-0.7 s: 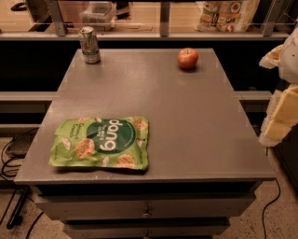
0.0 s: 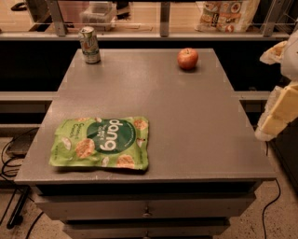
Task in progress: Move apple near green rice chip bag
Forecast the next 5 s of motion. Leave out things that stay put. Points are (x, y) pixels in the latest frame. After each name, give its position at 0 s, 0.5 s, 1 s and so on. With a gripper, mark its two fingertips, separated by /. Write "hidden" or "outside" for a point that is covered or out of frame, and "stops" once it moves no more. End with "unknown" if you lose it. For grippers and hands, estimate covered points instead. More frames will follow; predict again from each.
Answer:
robot gripper: (259, 136)/(262, 59) (246, 119)/(255, 51) (232, 103)/(248, 43) (218, 90)/(240, 38) (204, 86)/(230, 38) (193, 79)/(219, 43) (181, 71)/(208, 48) (177, 71)/(202, 49) (173, 70)/(196, 50) (170, 68)/(190, 51) (169, 65)/(185, 52)

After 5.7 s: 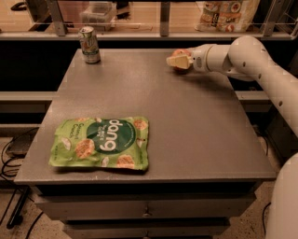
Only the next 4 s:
red apple: (182, 60) (177, 60) (169, 62) (163, 64) (159, 66) (151, 76) (141, 91) (140, 101) (141, 105)
robot gripper: (169, 61)/(177, 54) (166, 61)/(172, 55) (158, 63)/(163, 56) (152, 65)/(157, 58) (149, 67)/(154, 59) (141, 79)/(145, 69) (131, 96)/(136, 83) (131, 107)/(135, 92) (131, 112)/(135, 94)

